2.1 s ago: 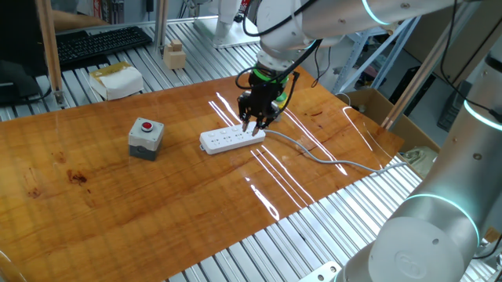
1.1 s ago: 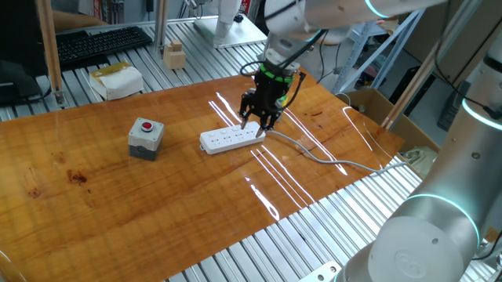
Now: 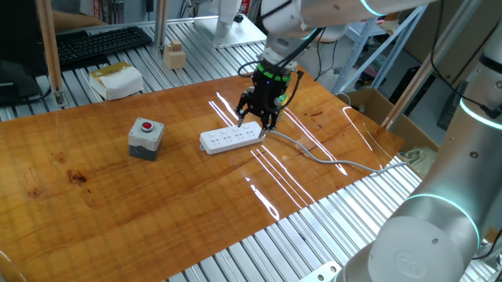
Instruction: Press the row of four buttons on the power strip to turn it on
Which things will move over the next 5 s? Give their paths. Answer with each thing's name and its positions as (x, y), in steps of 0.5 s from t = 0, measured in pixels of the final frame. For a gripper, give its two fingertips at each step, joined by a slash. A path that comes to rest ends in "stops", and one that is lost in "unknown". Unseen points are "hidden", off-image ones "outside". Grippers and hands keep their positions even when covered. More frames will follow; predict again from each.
gripper: (240, 127)/(258, 136) (238, 124)/(254, 132) (237, 121)/(250, 131) (237, 120)/(250, 130) (237, 119)/(251, 130) (236, 119)/(251, 130) (237, 120)/(249, 130) (237, 120)/(249, 130) (236, 118)/(253, 130) (243, 120)/(260, 132) (250, 122)/(267, 135)

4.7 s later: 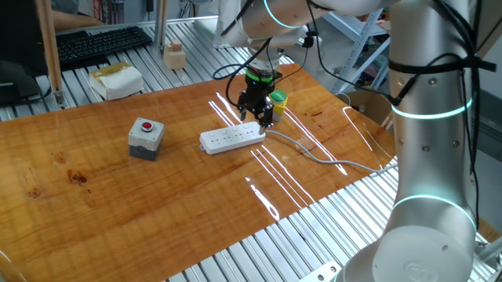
gripper: (243, 120)/(260, 132) (250, 122)/(267, 135) (250, 123)/(267, 137) (249, 125)/(265, 139) (250, 126)/(266, 140) (249, 127)/(265, 141) (248, 126)/(264, 141) (247, 125)/(263, 140) (247, 128)/(262, 143) (247, 129)/(262, 144) (244, 125)/(264, 143)

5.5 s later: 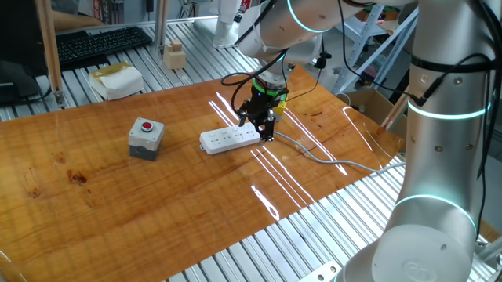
gripper: (241, 126)/(260, 145) (238, 127)/(257, 147) (237, 128)/(256, 148) (235, 131)/(253, 150) (235, 130)/(253, 149) (232, 128)/(249, 149) (229, 128)/(245, 148) (227, 130)/(240, 146) stops

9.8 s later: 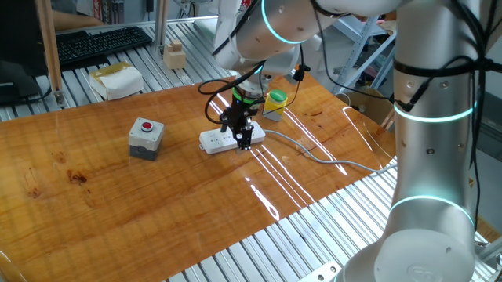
gripper: (223, 133)/(238, 154) (223, 134)/(238, 155) (220, 130)/(235, 151) (218, 132)/(233, 153) (216, 133)/(231, 155) (215, 134)/(229, 155) (214, 134)/(229, 156) (212, 137)/(227, 159) (212, 138)/(227, 161) (210, 135)/(224, 157) (209, 135)/(224, 156)

